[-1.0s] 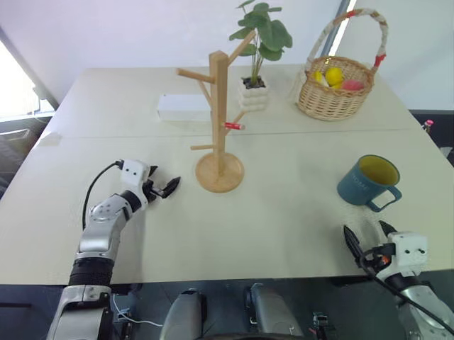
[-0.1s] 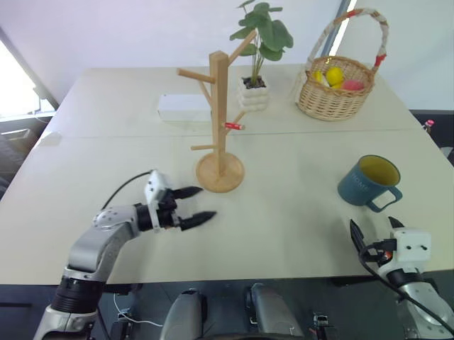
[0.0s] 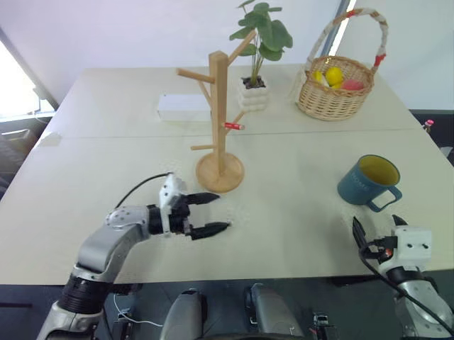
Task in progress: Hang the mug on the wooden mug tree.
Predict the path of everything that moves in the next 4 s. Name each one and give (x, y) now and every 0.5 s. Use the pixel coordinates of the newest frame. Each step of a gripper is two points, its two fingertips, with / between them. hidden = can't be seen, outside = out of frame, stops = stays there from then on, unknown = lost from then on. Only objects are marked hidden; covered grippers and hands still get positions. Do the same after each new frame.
teal mug with yellow interior: (369, 183) (370, 183) (372, 183) (345, 186) (288, 176) (246, 153) (232, 147) (228, 149) (225, 152)
left gripper: (220, 196)/(231, 225) (250, 198)/(260, 233) (250, 198)/(259, 234) (240, 193)/(251, 227) (218, 181)/(231, 211) (186, 161)/(203, 187) (178, 155)/(196, 180) (174, 147)/(193, 172) (173, 146)/(192, 171)
right gripper: (354, 216)/(392, 215) (384, 205)/(428, 210) (387, 199)/(409, 203) (366, 188)/(373, 187) (309, 162)/(313, 158) (264, 127)/(268, 123) (248, 118)/(250, 113) (240, 125)/(244, 120) (240, 130)/(256, 100)

